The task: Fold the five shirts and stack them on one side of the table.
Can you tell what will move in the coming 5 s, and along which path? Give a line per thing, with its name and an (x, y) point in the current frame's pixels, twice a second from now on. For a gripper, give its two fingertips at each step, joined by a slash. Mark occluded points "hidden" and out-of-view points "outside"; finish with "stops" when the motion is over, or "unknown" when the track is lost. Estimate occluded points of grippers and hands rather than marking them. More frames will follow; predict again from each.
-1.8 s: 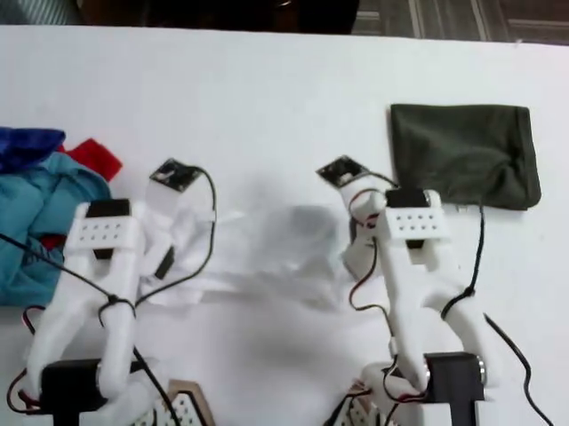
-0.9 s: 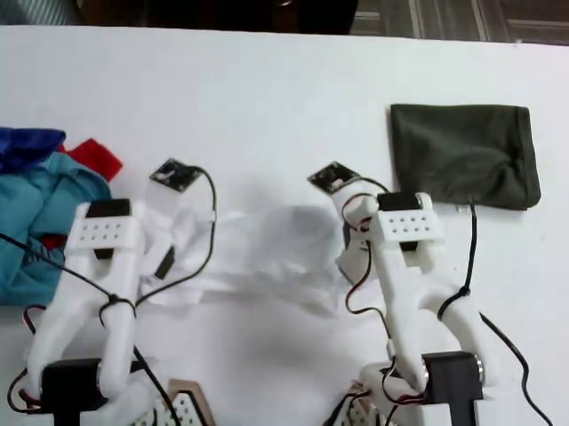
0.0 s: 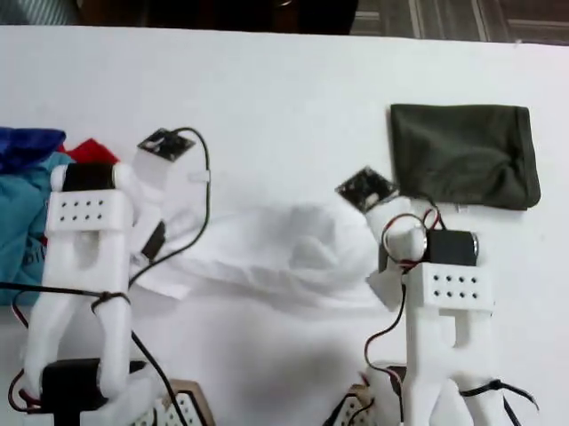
white printed T-shirt: (266, 254) (266, 254) (266, 254) (266, 254) (266, 254) (266, 254) (266, 254) (266, 254) (266, 254) (268, 250) (283, 231)
left gripper: (151, 266)/(144, 264) (154, 272)/(147, 269) (156, 275)/(148, 272) (156, 275)/(148, 272) (156, 275)/(148, 272) (156, 275)/(148, 272) (156, 275)/(148, 273) (155, 277)/(148, 274) (155, 277)/(148, 274) (154, 272)/(147, 269) (138, 233)/(131, 231)
right gripper: (381, 276)/(402, 266) (365, 250)/(389, 239) (352, 237)/(379, 226) (348, 242)/(376, 231) (348, 245)/(377, 234) (351, 250)/(378, 238) (355, 250)/(375, 242) (356, 250)/(365, 246) (355, 254)/(362, 250) (370, 230)/(377, 226) (399, 166)/(408, 162)

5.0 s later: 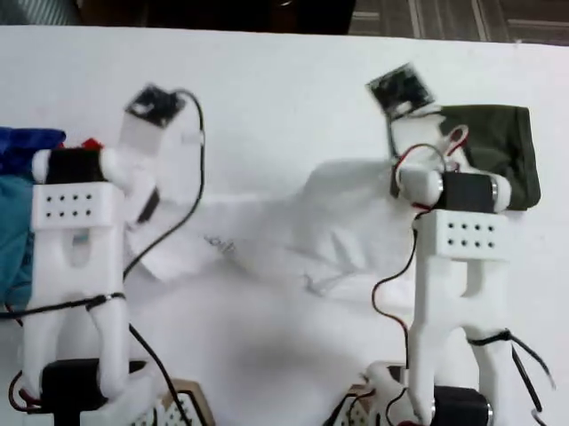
white printed T-shirt: (283, 231) (297, 184) (307, 175) (315, 184) (314, 247) (323, 267) (315, 322) (299, 253) (283, 220) (284, 208) (286, 215)
left gripper: (138, 233)/(131, 231) (112, 162)/(103, 159) (89, 148)/(78, 146) (68, 148)/(55, 144) (55, 193)/(45, 179) (56, 216)/(45, 201) (50, 251)/(37, 233) (88, 186)/(77, 177) (135, 127)/(126, 124) (167, 108)/(159, 105) (171, 132)/(164, 129)
right gripper: (399, 166)/(408, 162) (432, 58)/(444, 54) (503, 33)/(513, 29) (562, 54)/(567, 48) (567, 223)/(567, 212) (567, 275)/(567, 263) (560, 322)/(563, 313) (485, 140)/(496, 133) (400, 80)/(410, 76) (387, 64)/(395, 61) (383, 78)/(391, 74)

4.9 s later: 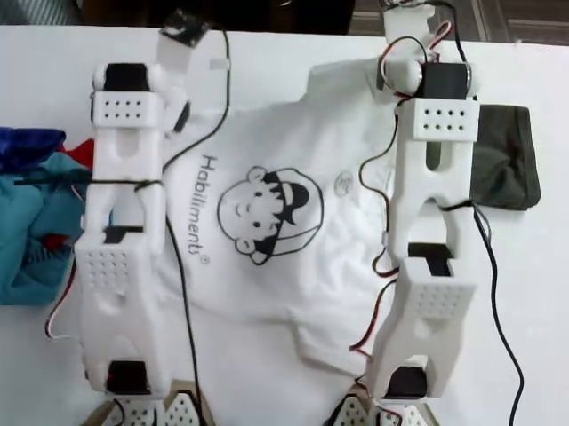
white printed T-shirt: (286, 215) (285, 218) (281, 234) (269, 284) (269, 284) (269, 284) (269, 284) (269, 284) (269, 282) (273, 275) (271, 276)
left gripper: (176, 127)/(169, 124) (152, 153)/(144, 150) (127, 182)/(118, 179) (111, 216)/(102, 211) (129, 230)/(121, 226) (123, 229)/(116, 226) (118, 229)/(110, 225) (118, 229)/(110, 225) (119, 228)/(111, 225) (124, 228)/(116, 225) (135, 241)/(127, 238)
right gripper: (380, 79)/(388, 75) (395, 74)/(405, 70) (421, 75)/(433, 71) (456, 107)/(472, 103) (367, 175)/(393, 164) (312, 233)/(334, 217) (257, 292)/(274, 271) (250, 302)/(264, 285) (259, 284)/(266, 278) (300, 221)/(308, 214) (293, 239)/(309, 225)

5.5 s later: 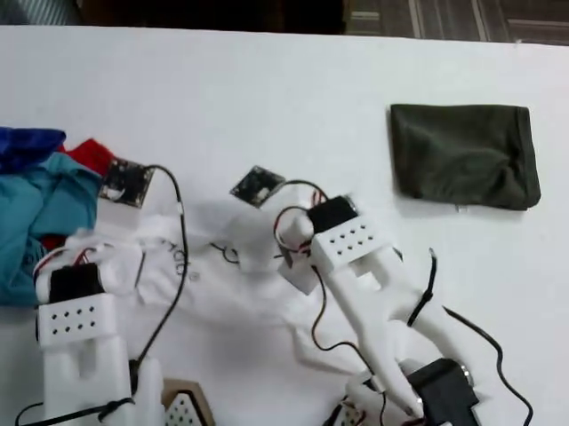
white printed T-shirt: (271, 277) (271, 277) (271, 276) (271, 277) (272, 274) (272, 270) (276, 263) (289, 245) (302, 228) (312, 221) (317, 229)
left gripper: (135, 241)/(127, 238) (135, 240)/(127, 236) (135, 240)/(127, 236) (135, 240)/(127, 236) (138, 239)/(130, 235) (143, 237)/(135, 234) (143, 233)/(135, 229) (125, 217)/(116, 214) (107, 201)/(97, 198) (86, 198)/(75, 193) (62, 214)/(50, 204)
right gripper: (296, 272)/(316, 254) (288, 263)/(302, 251) (291, 245)/(303, 235) (279, 252)/(291, 242) (277, 245)/(287, 236) (292, 213)/(301, 206) (315, 180)/(324, 175) (373, 141)/(387, 139) (430, 102)/(450, 103) (473, 88)/(495, 90) (492, 114)/(512, 110)

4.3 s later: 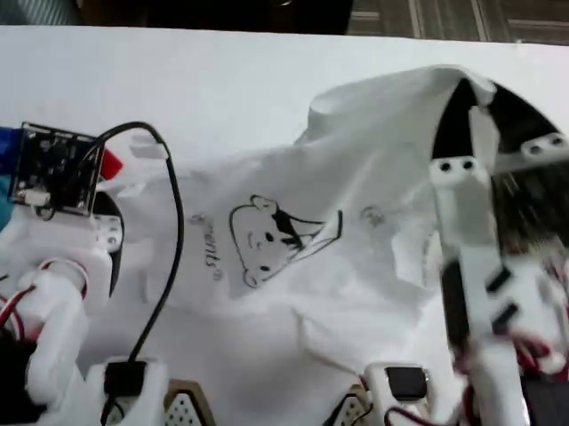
white printed T-shirt: (309, 217) (315, 226) (320, 234) (317, 235) (300, 227) (282, 218) (271, 226) (271, 236) (270, 252) (271, 260) (273, 264)
left gripper: (96, 192)/(85, 188) (71, 207)/(60, 200) (47, 223)/(35, 211) (47, 218)/(36, 205) (83, 181)/(74, 172) (120, 144)/(111, 139) (153, 147)/(145, 144) (155, 170)/(148, 167) (144, 225)/(137, 222) (144, 262)/(136, 258) (147, 288)/(137, 281)
right gripper: (465, 78)/(488, 82) (484, 104)/(505, 102) (503, 129)/(522, 122) (494, 135)/(511, 125) (443, 111)/(456, 104) (391, 87)/(401, 82) (352, 106)/(360, 103) (349, 136)/(357, 132) (354, 179)/(362, 176) (369, 234)/(377, 230) (385, 279)/(394, 274)

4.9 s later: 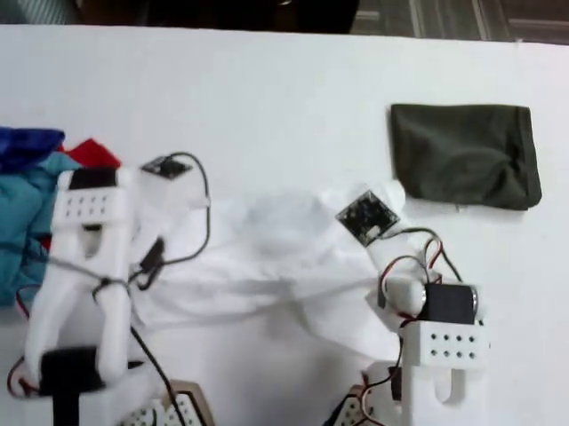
white printed T-shirt: (273, 264) (274, 264) (276, 264) (277, 264) (277, 264) (278, 259) (281, 248) stops
left gripper: (146, 288)/(138, 283) (152, 284)/(134, 275) (159, 280)/(131, 267) (165, 275)/(127, 258) (179, 267)/(147, 252) (161, 246)/(147, 238) (160, 216)/(151, 211) (161, 212)/(153, 207) (161, 242)/(151, 236) (161, 255)/(151, 248) (160, 256)/(150, 250)
right gripper: (384, 280)/(392, 275) (387, 278)/(400, 271) (389, 277)/(409, 267) (392, 275)/(417, 263) (359, 230)/(385, 217) (352, 211)/(366, 204) (355, 189)/(365, 184) (351, 197)/(367, 189) (348, 255)/(373, 242) (363, 293)/(387, 281) (360, 301)/(385, 288)

